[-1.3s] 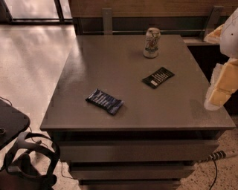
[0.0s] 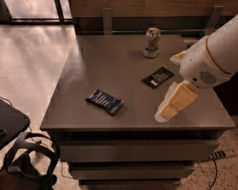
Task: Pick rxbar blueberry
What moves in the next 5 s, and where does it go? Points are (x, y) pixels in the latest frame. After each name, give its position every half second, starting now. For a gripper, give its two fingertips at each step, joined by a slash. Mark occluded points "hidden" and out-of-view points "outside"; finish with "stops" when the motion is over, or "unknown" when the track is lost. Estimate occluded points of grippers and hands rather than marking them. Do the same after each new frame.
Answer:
robot gripper: (159, 119)/(171, 59) (132, 119)/(153, 69) (111, 107)/(142, 65) (104, 107)/(134, 65) (96, 108)/(127, 66) (94, 114)/(123, 74) (93, 119)/(120, 81) (93, 115)/(115, 83) (93, 111)/(111, 86) (94, 106)/(107, 88) (95, 102)/(103, 90)

